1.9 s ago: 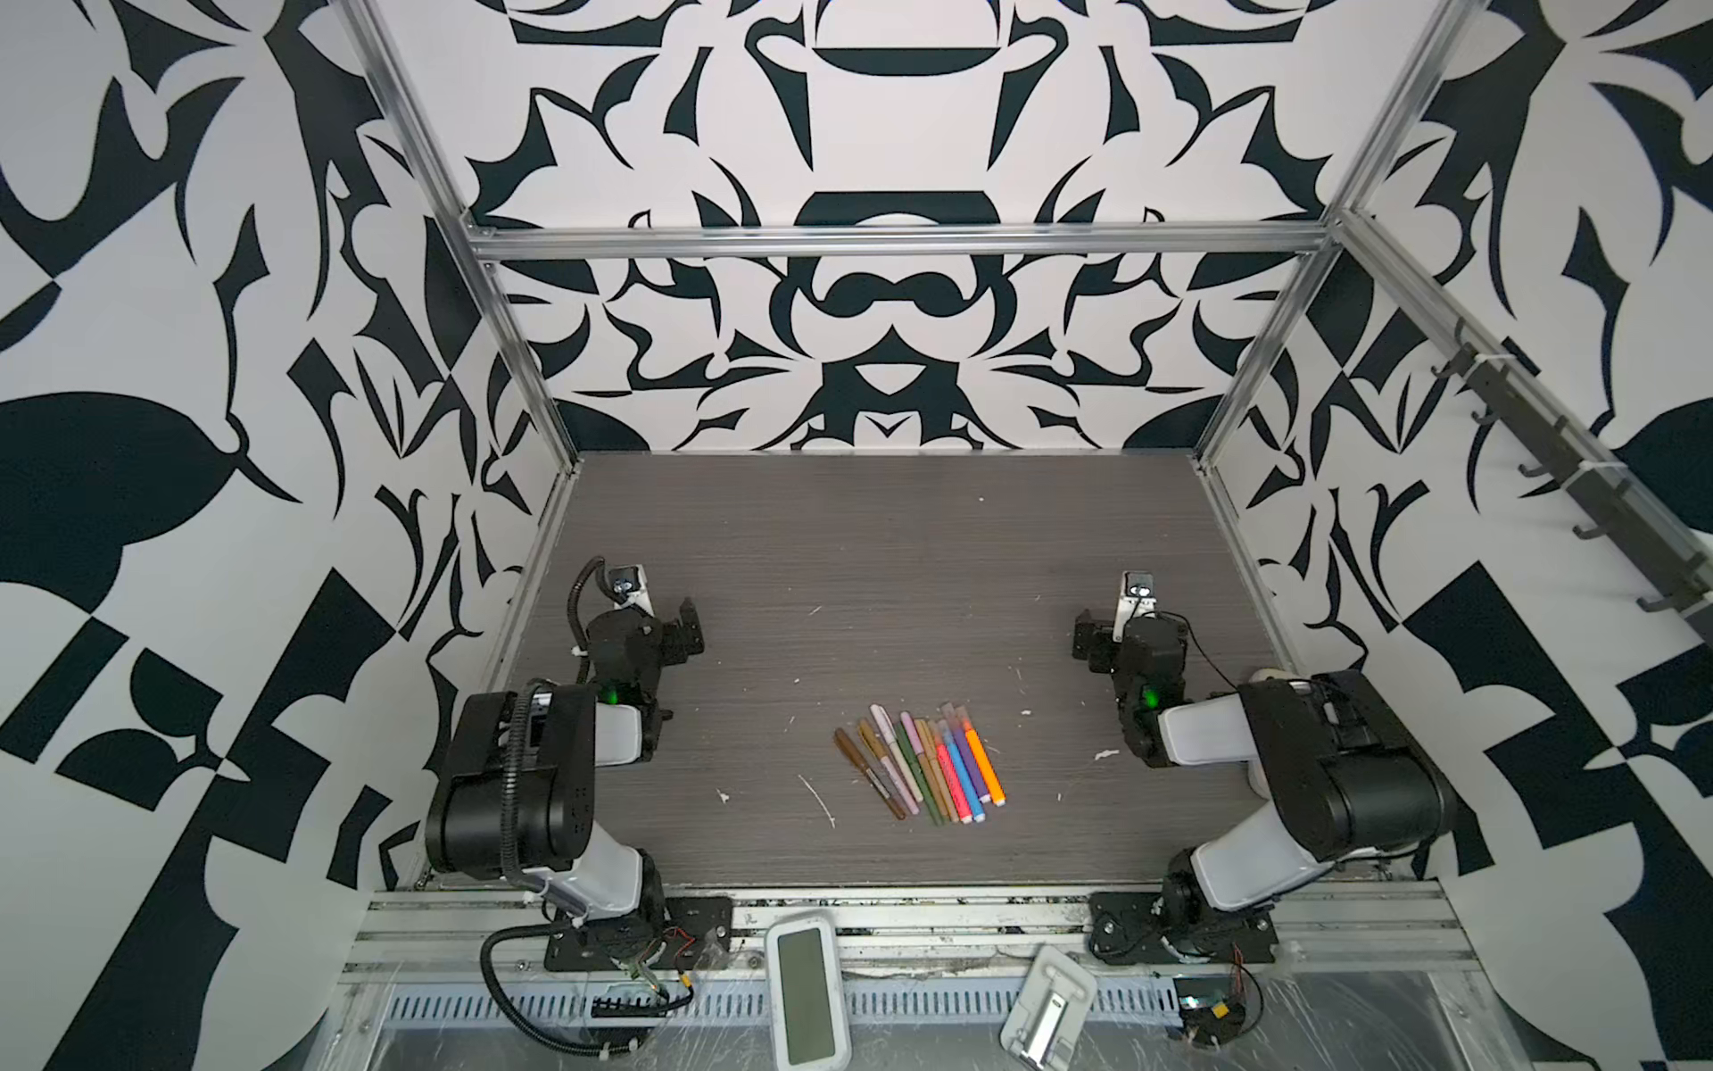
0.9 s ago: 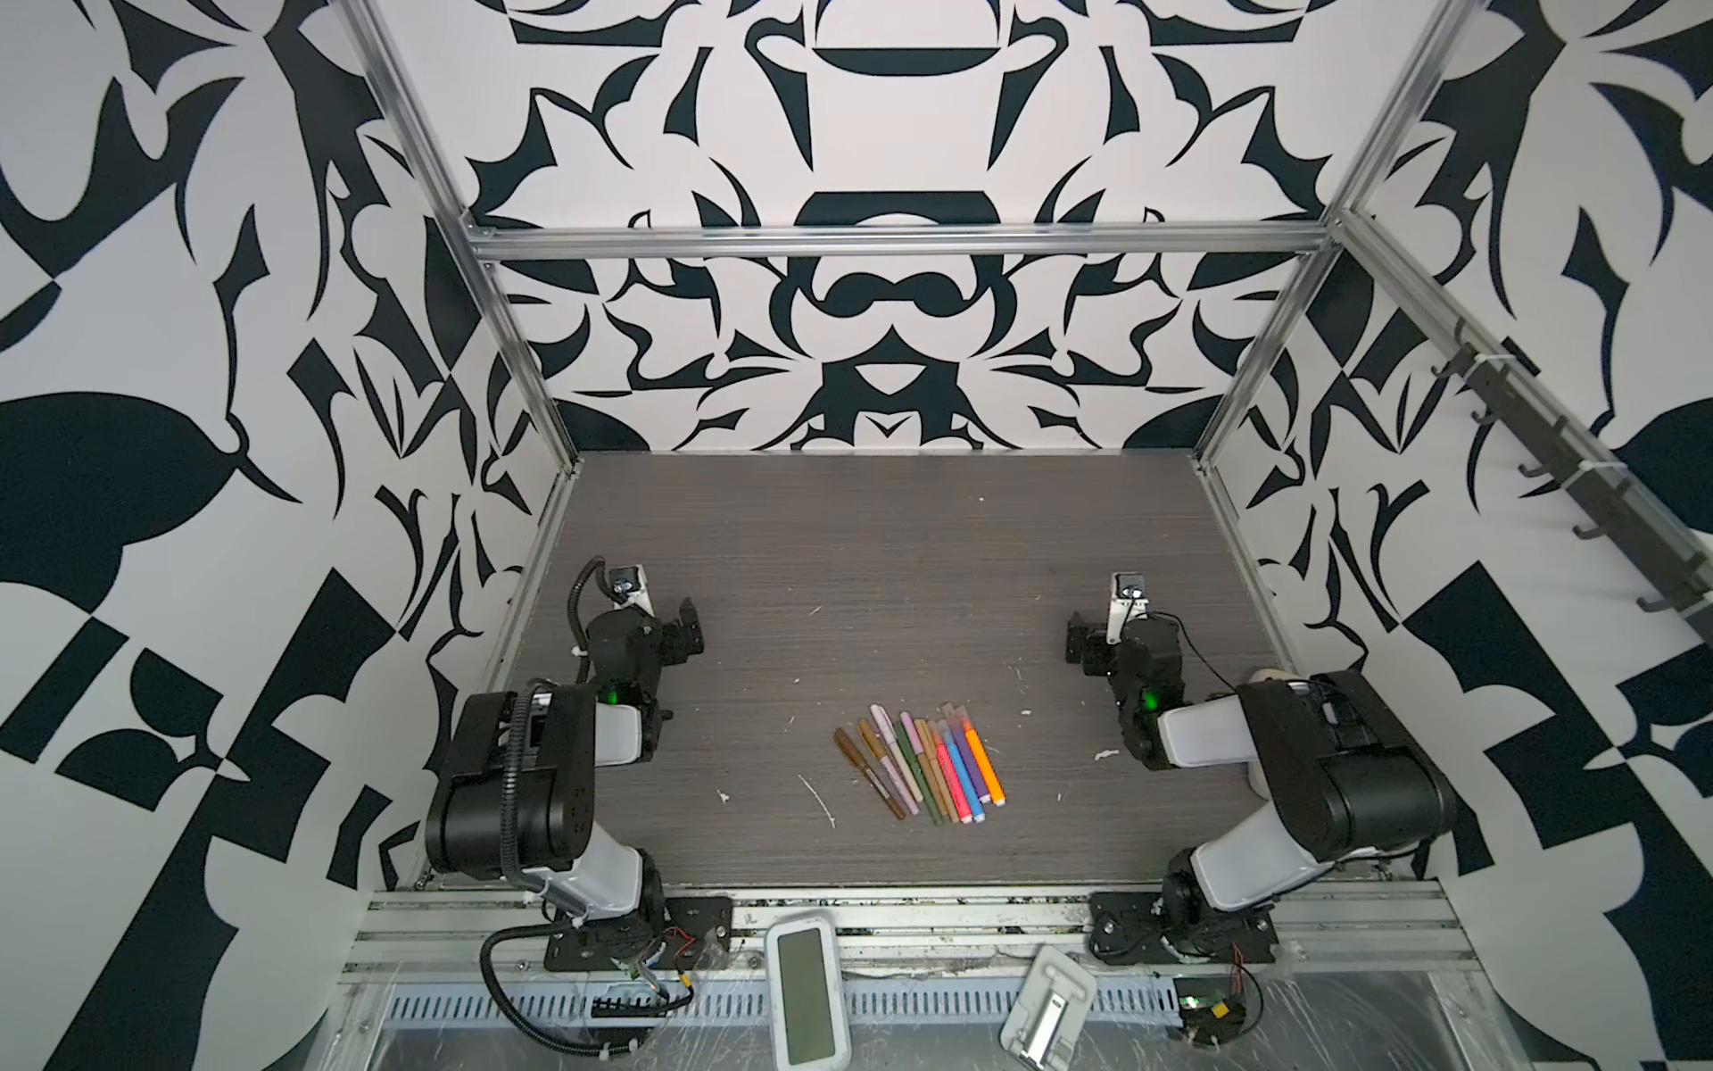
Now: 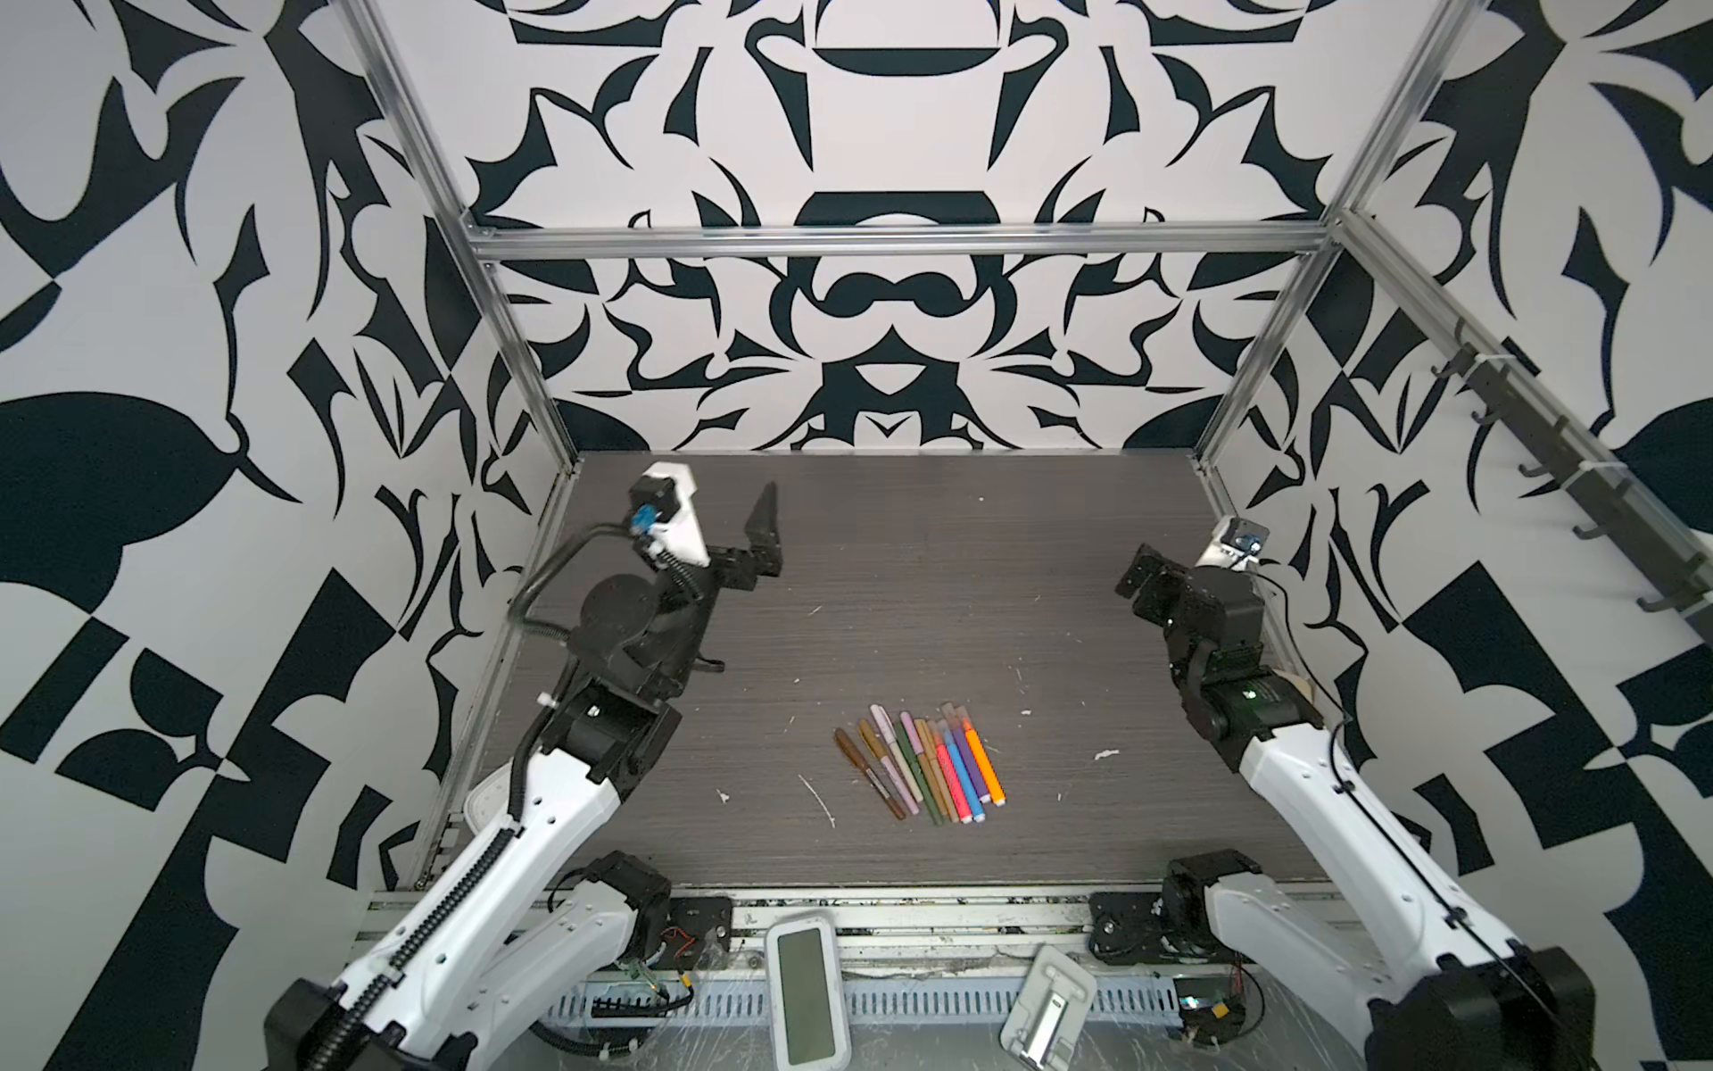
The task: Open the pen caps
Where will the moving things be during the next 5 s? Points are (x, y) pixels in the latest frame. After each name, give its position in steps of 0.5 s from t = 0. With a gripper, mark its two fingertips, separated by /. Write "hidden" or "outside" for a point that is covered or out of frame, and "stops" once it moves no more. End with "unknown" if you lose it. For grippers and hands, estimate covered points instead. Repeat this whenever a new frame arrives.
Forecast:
robot's left gripper: (681, 479)/(766, 485) (716, 484)/(798, 500) (711, 500)/(793, 519) (744, 452)/(824, 467) (857, 426)/(923, 435) (756, 460)/(833, 457) (746, 556)/(819, 550) (751, 583)/(821, 570) (754, 589)/(823, 578) (770, 601)/(836, 593) (801, 580)/(857, 569)
robot's right gripper: (1138, 548)/(1209, 578) (984, 699)/(1055, 696) (994, 722)/(1064, 723) (1014, 714)/(1079, 723) (1024, 705)/(1086, 719) (993, 718)/(1044, 721) (995, 765)/(1023, 762) (989, 783)/(1012, 779) (997, 789)/(1017, 786) (1002, 780)/(1017, 778) (1007, 758)/(1015, 758)

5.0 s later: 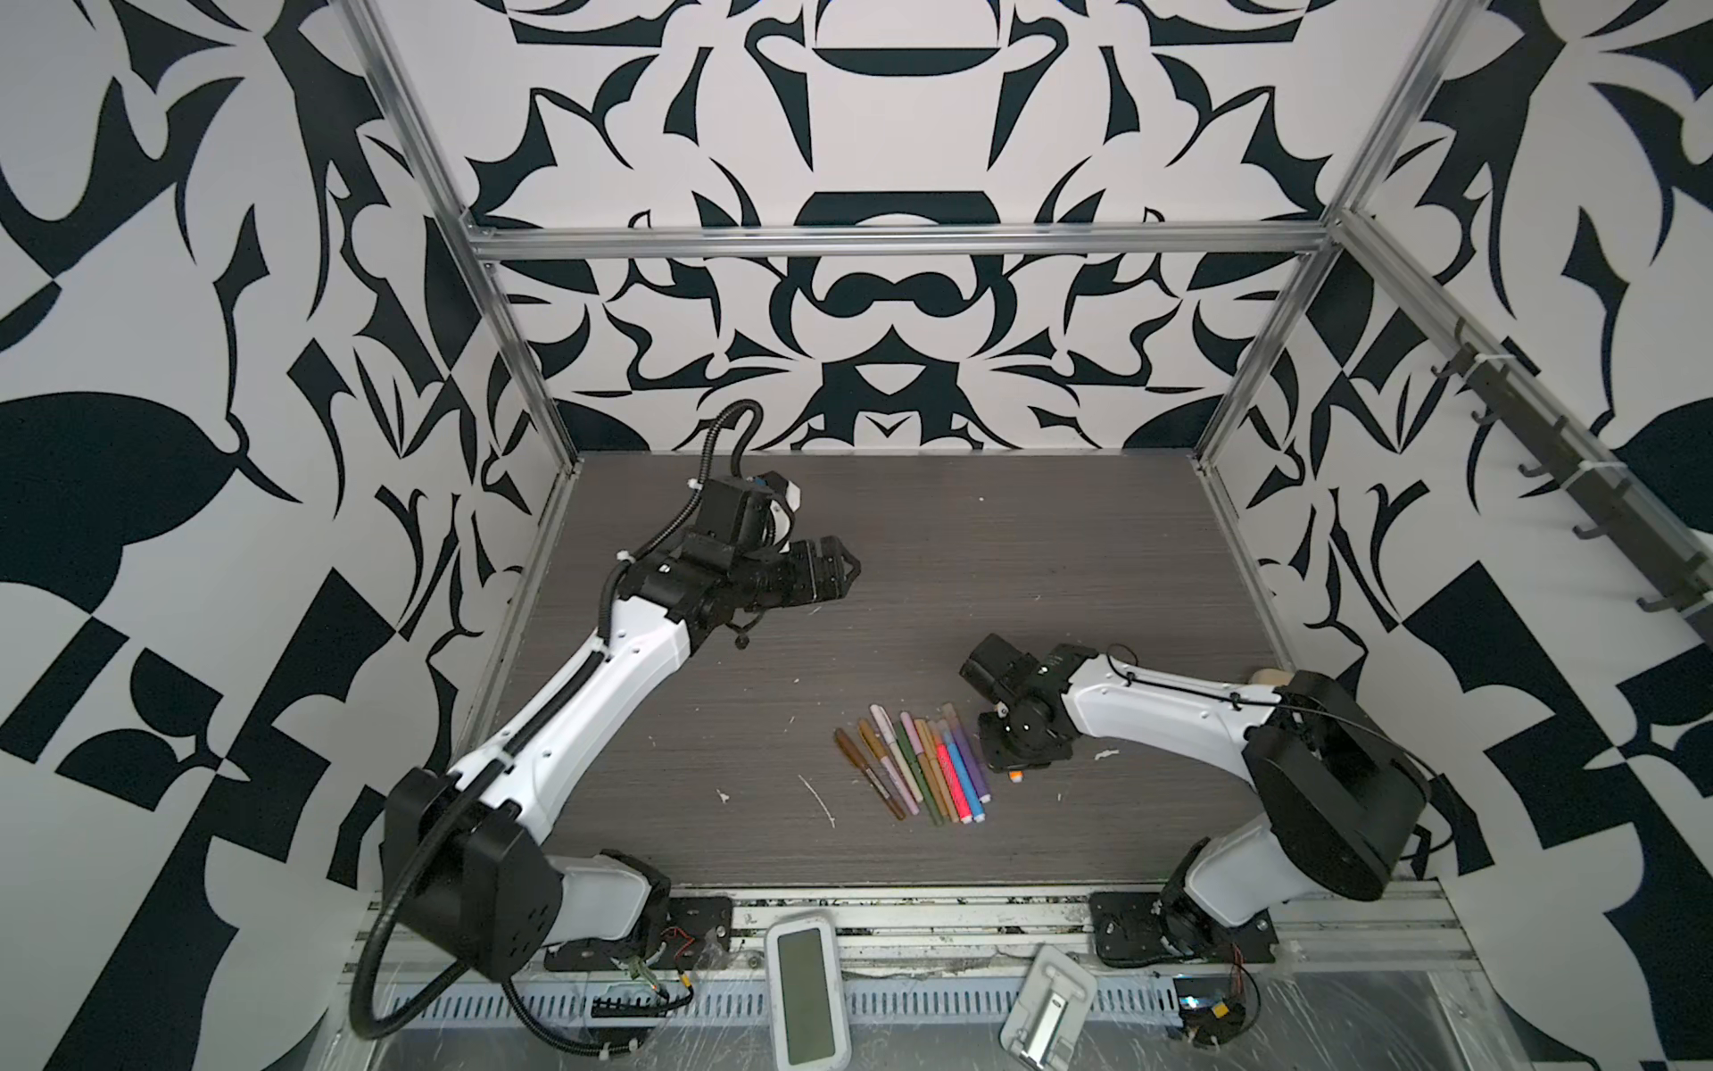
orange pen: (1001, 736) (980, 716) (960, 695) (942, 684) (929, 687) (923, 691) (926, 696) (931, 664) (985, 714) (1009, 619) (1004, 615)
robot's left gripper: (801, 580)/(857, 569) (833, 566)/(881, 549) (870, 601)/(917, 582) (885, 641)/(930, 621) (910, 645)/(941, 632) (928, 645)/(932, 644) (930, 649)/(938, 646) (928, 615)/(936, 612) (819, 516)/(828, 514) (790, 598)/(799, 598) (798, 620)/(807, 620)
robot's right gripper: (1007, 758)/(1015, 758) (1009, 705)/(1017, 704) (968, 706)/(974, 706) (930, 705)/(935, 707) (919, 712)/(924, 714) (918, 712)/(923, 714) (915, 711)/(932, 715) (918, 692)/(923, 693) (986, 728)/(993, 729) (1001, 638)/(1009, 639) (994, 622)/(1002, 622)

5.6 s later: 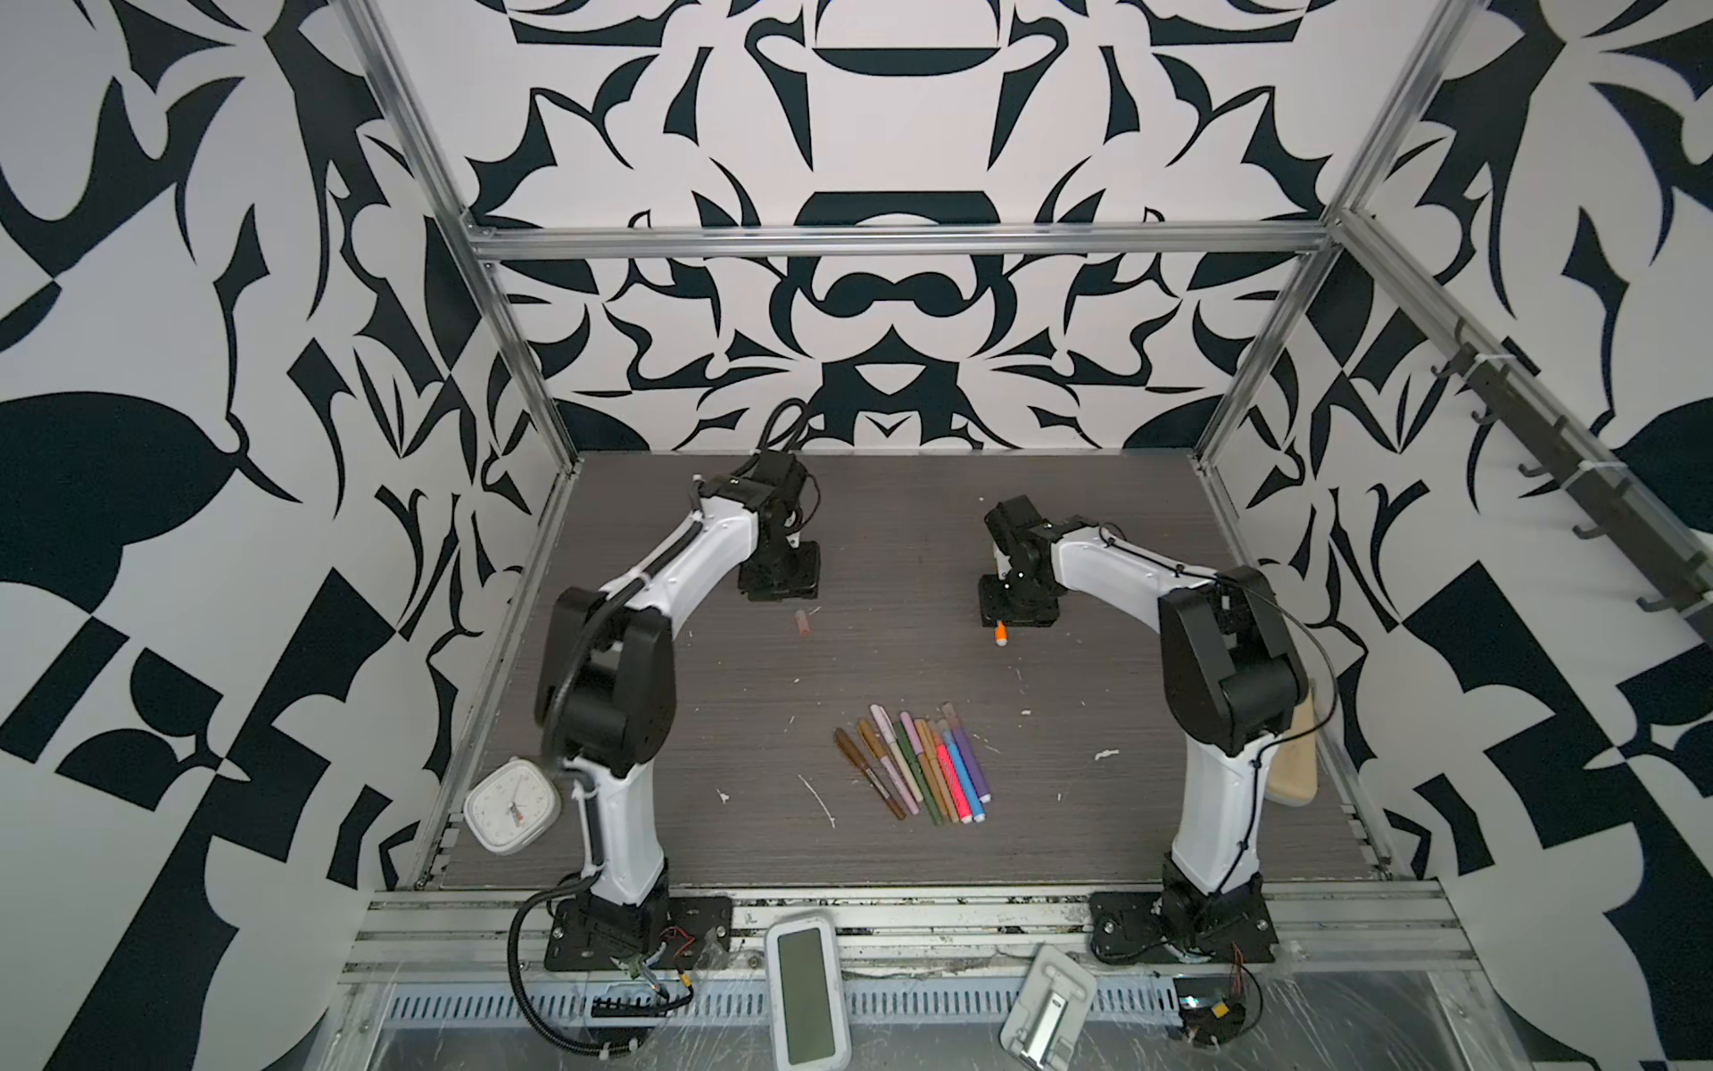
purple pen: (969, 758) (969, 758) (969, 758) (969, 758) (982, 756) hidden (961, 659) (927, 639) (911, 636) (902, 638) (893, 640)
translucent cap of purple pen: (950, 715) hidden (950, 715) (950, 715) (963, 715) hidden (947, 610) (913, 593) (899, 590) (892, 592) (885, 594)
robot's left gripper: (785, 599)/(818, 597) (762, 641)/(798, 633) (771, 622)/(804, 613) (791, 546)/(824, 542) (792, 549)/(826, 545) (796, 557)/(830, 551) (829, 572)/(858, 563) (867, 590)/(893, 579) (877, 600)/(901, 587) stops
robot's right gripper: (985, 621)/(1018, 621) (946, 714)/(976, 701) (977, 775)/(999, 770) (975, 776)/(993, 772) (1003, 779)/(1020, 776) (1014, 783)/(1022, 781) (981, 715)/(990, 713) (933, 674)/(940, 673) (901, 665)/(908, 664) (890, 661)/(896, 661) (889, 677)/(895, 677)

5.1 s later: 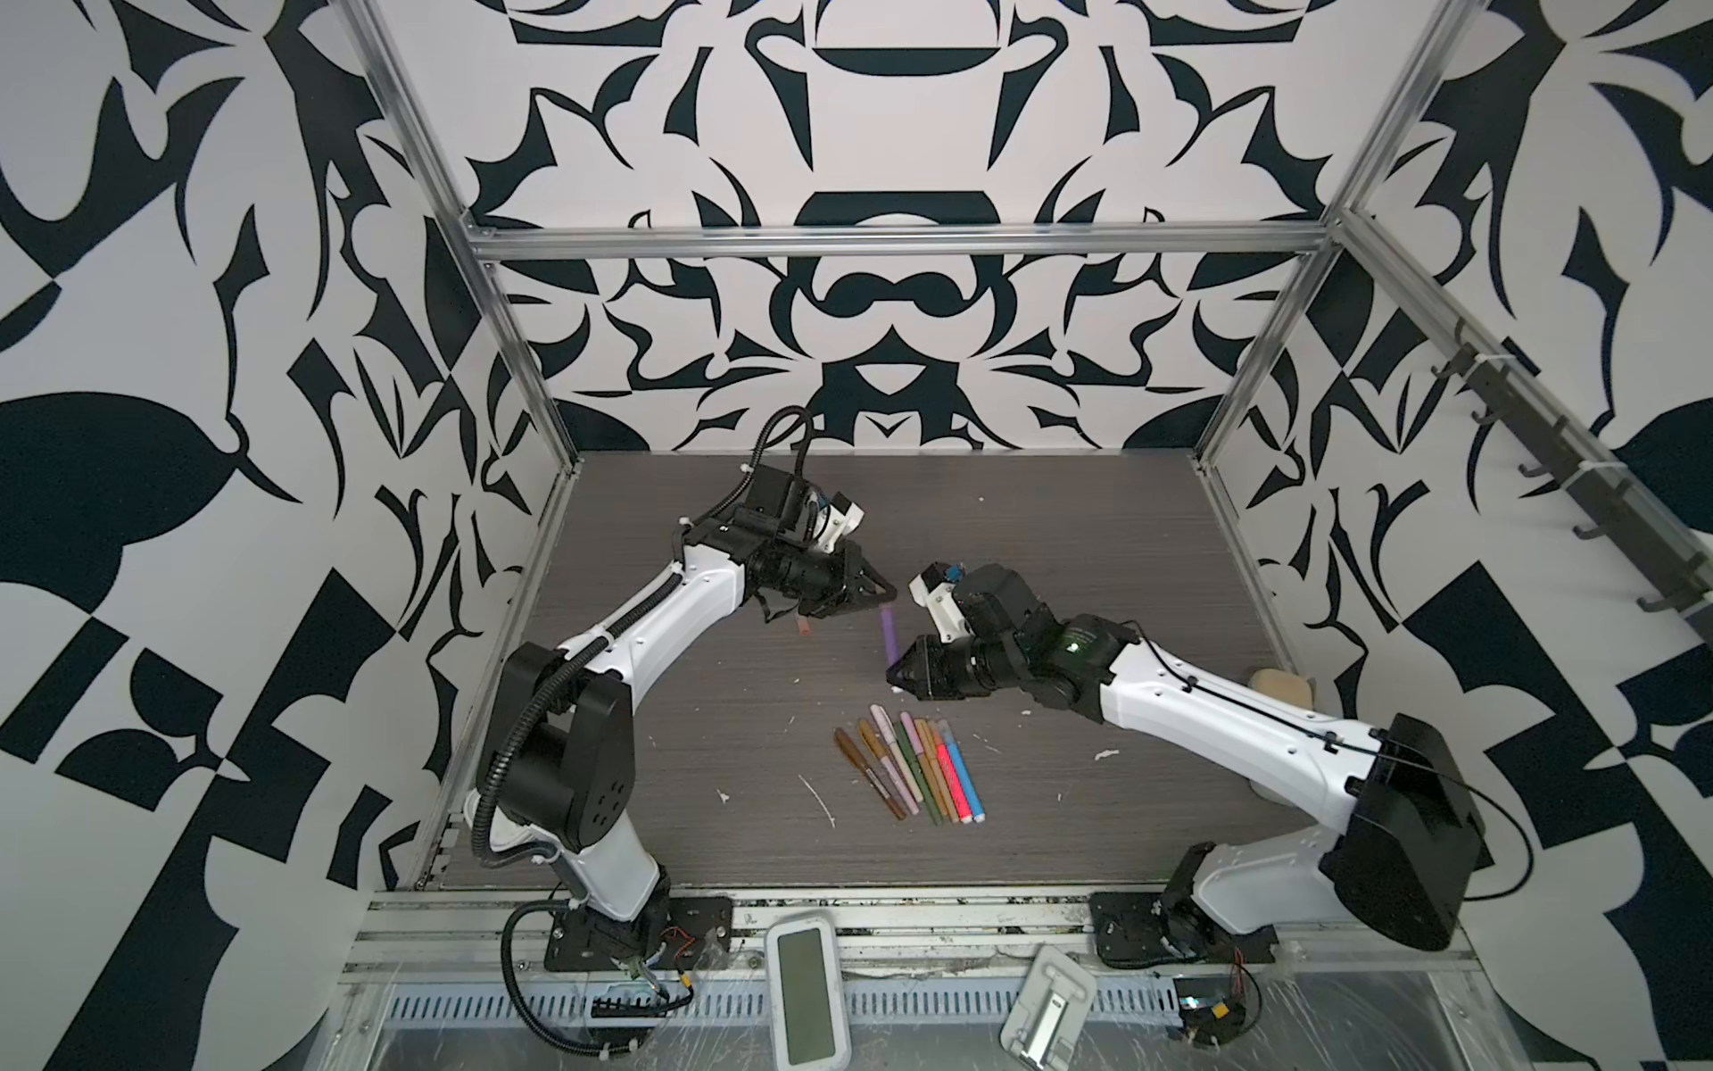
purple pen: (891, 640) (905, 641) (917, 645) (922, 659) (928, 672) (923, 675) (910, 645) (931, 664) (957, 689) (983, 713) (997, 732)
translucent cap of purple pen: (883, 594) (895, 594) (905, 597) (909, 612) (912, 626) (907, 629) (891, 605) (918, 624) hidden hidden hidden
robot's left gripper: (888, 599)/(893, 596) (896, 605)/(903, 602) (907, 598)/(914, 595) (920, 612)/(928, 608) (911, 628)/(918, 624) (907, 630)/(914, 625) (893, 602)/(900, 598) (922, 624)/(929, 621) (922, 593)/(929, 591) (833, 578)/(841, 575) (753, 651)/(761, 646)
robot's right gripper: (889, 677)/(895, 677) (894, 672)/(897, 672) (919, 677)/(924, 677) (945, 687)/(950, 688) (935, 701)/(941, 701) (929, 704)/(935, 704) (909, 729)/(943, 722) (908, 683)/(945, 676) (918, 703)/(925, 701) (960, 752)/(967, 751) (972, 752)/(980, 752)

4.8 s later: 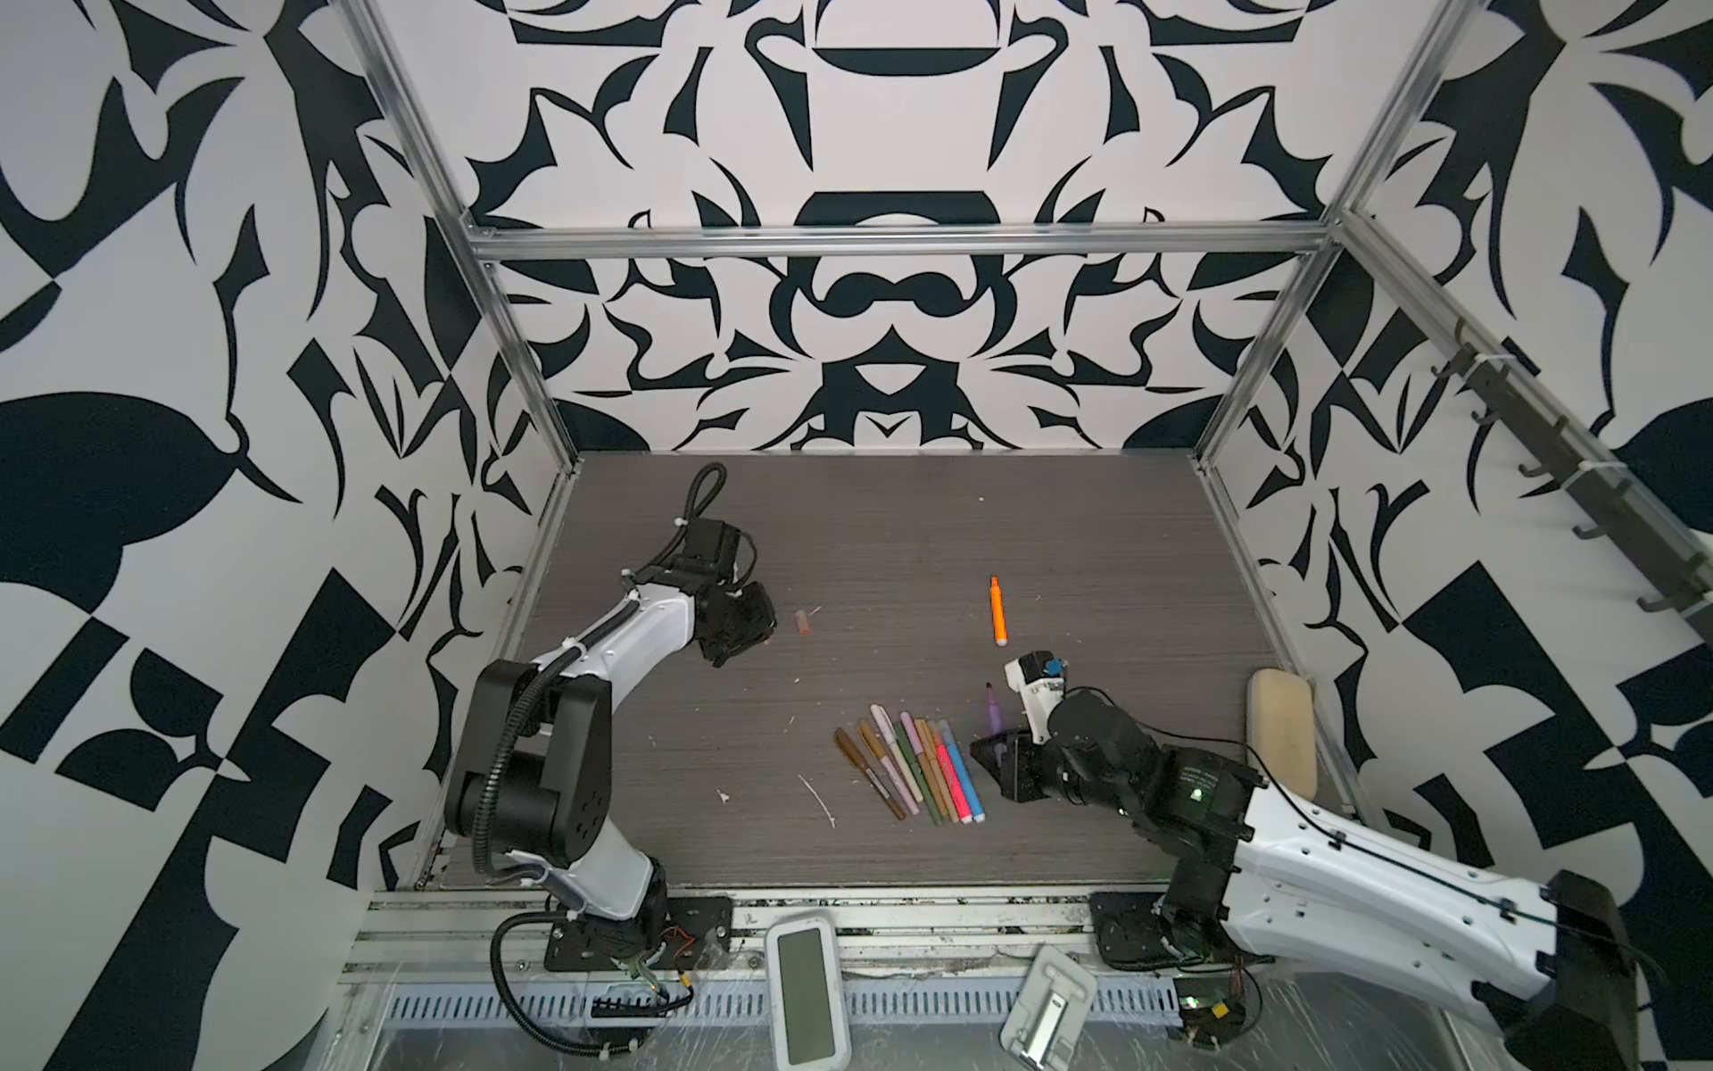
orange pen: (998, 610) (998, 610) (998, 610) (998, 610) (998, 610) (998, 610) (998, 610) (998, 610) (994, 610) (973, 608) (946, 608)
purple pen: (998, 728) (996, 737) (1001, 742) (1004, 747) (1004, 745) (1004, 747) (1034, 678) (1038, 623) (1022, 600) (990, 604) (966, 605)
translucent cap of purple pen: hidden hidden (757, 672) (772, 660) (787, 635) (792, 627) stops
robot's left gripper: (764, 633)/(772, 629) (746, 661)/(754, 656) (750, 671)/(757, 666) (768, 660)/(774, 654) (784, 630)/(790, 625) (784, 630)/(795, 622) (779, 636)/(794, 625) (764, 611)/(781, 601) (733, 665)/(755, 660) stops
robot's right gripper: (972, 749)/(979, 749) (969, 756)/(977, 755) (974, 760)/(982, 760) (978, 766)/(985, 766) (979, 763)/(987, 763) (981, 768)/(988, 767) (992, 728)/(1000, 728) (1028, 634)/(1036, 635) (1008, 615)/(1014, 617) (997, 604)/(1013, 609) (996, 602)/(1015, 609)

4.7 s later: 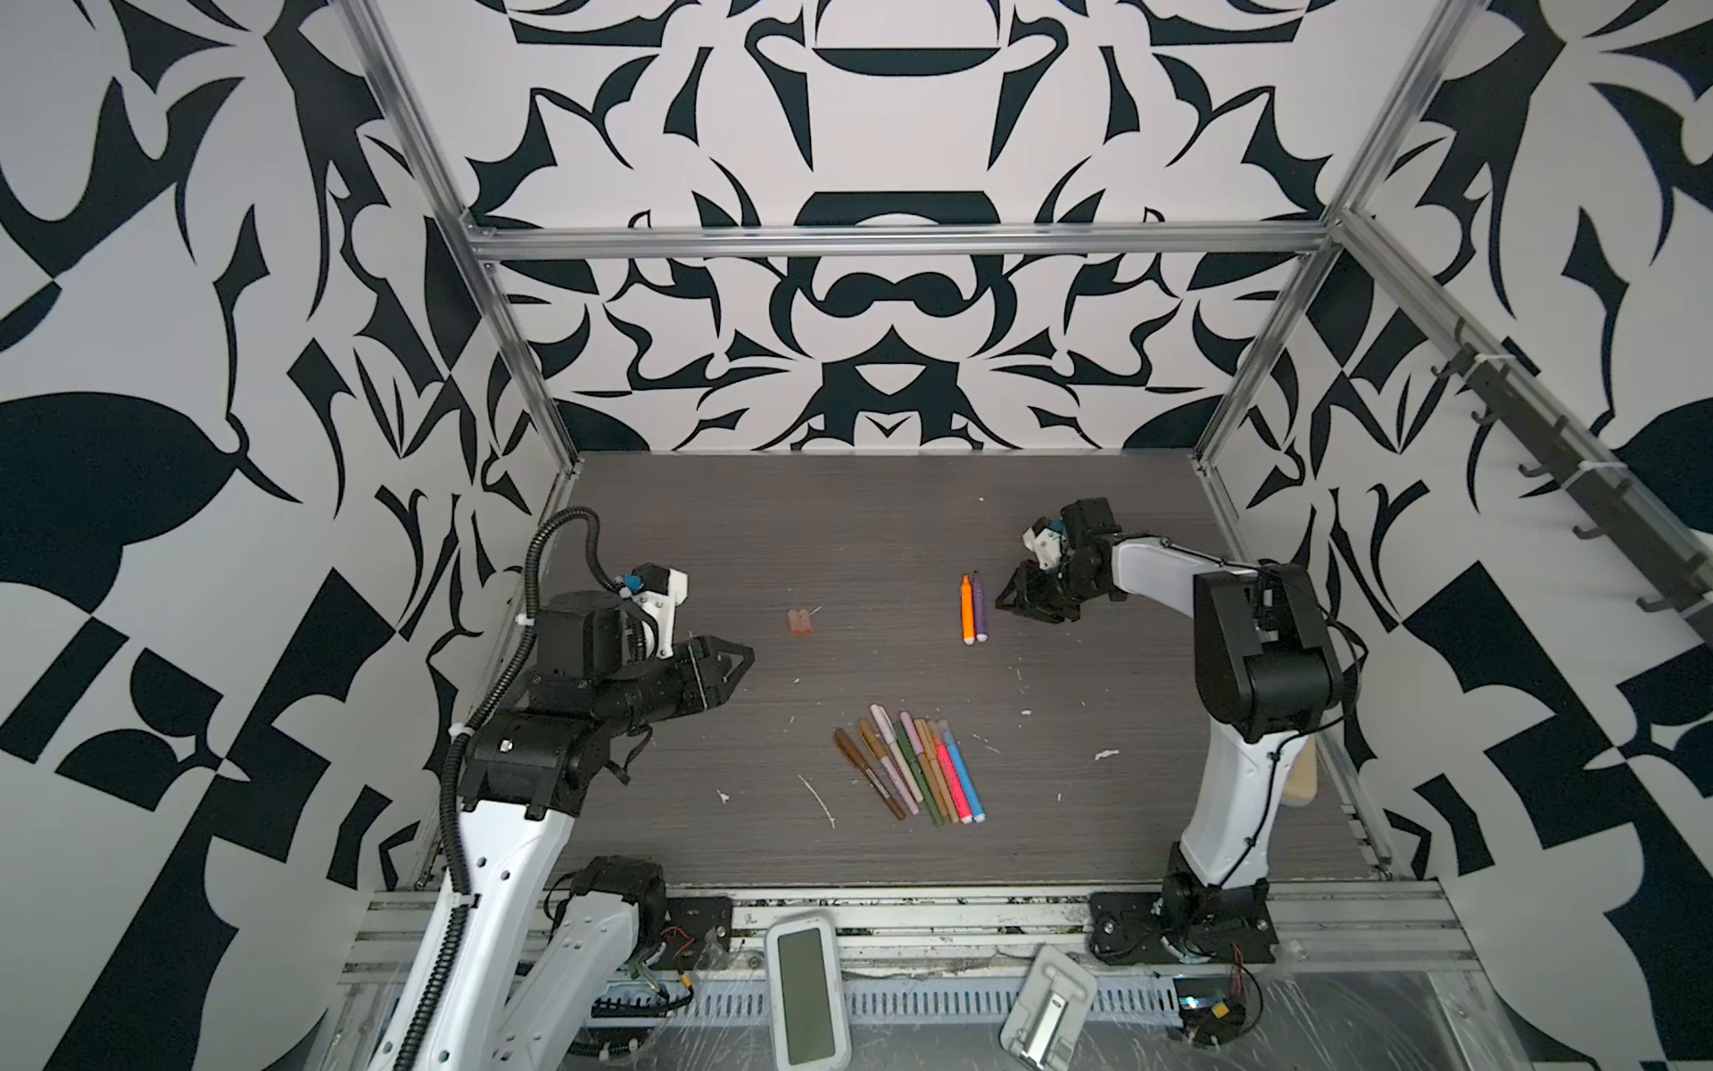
orange pen: (966, 608) (939, 608) stops
robot's right gripper: (997, 604)/(1012, 609) (990, 610)/(1009, 615) (906, 697)/(928, 691) (956, 774)/(978, 767) (984, 802)/(1003, 798) (976, 800)/(995, 795) (969, 802)/(988, 797) (959, 806)/(977, 800) (941, 810)/(962, 802) (966, 802)/(981, 798) (977, 788)/(984, 786)

